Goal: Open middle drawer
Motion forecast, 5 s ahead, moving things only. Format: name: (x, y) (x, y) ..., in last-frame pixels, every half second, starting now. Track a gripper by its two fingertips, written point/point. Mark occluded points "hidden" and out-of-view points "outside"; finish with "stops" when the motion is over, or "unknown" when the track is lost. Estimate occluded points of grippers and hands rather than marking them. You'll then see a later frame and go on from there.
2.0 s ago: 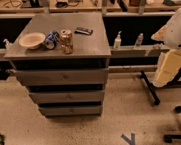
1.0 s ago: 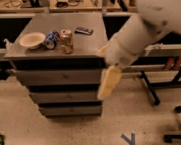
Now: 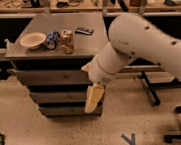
robot gripper: (82, 69)/(88, 111) (74, 83)/(82, 122) (72, 86)/(79, 121) (74, 87)/(80, 120) (78, 87)/(83, 118) (80, 87)/(83, 116) (81, 87)/(84, 115) (83, 87)/(85, 114) (83, 87)/(85, 113) (82, 87)/(85, 112) (82, 87)/(84, 111)

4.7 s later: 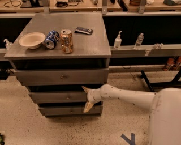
robot gripper: (82, 87)/(85, 112) (82, 88)/(84, 110) (81, 89)/(82, 109) (80, 90)/(82, 108) (81, 92)/(81, 109) (80, 93)/(81, 110) (80, 95)/(82, 114) (79, 99)/(81, 120) (79, 102)/(81, 122) (79, 99)/(81, 119) (78, 93)/(80, 112)

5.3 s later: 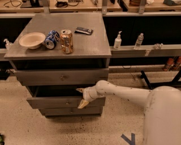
grey drawer with small knob: (66, 98) (66, 98) (66, 98) (66, 101) stops
robot gripper: (76, 89)/(79, 108) (76, 92)/(78, 111) (75, 95)/(78, 113) (75, 101)/(79, 117) (75, 105)/(78, 119) (75, 105)/(79, 123) (77, 96)/(82, 127) (77, 95)/(81, 121) (77, 101)/(79, 116) (75, 103)/(79, 120) (75, 103)/(79, 123)

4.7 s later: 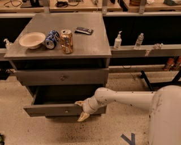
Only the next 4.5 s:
grey drawer with small knob: (66, 102) (66, 102) (66, 102) (66, 102) (66, 102) (66, 102) (66, 103) (65, 106) stops
robot gripper: (75, 103)/(78, 121) (76, 103)/(80, 124) (76, 103)/(82, 126) (78, 98)/(83, 124) (79, 93)/(82, 116) (78, 100)/(80, 115) (78, 105)/(80, 118) (78, 111)/(81, 123) (78, 114)/(81, 124) (79, 110)/(85, 131)

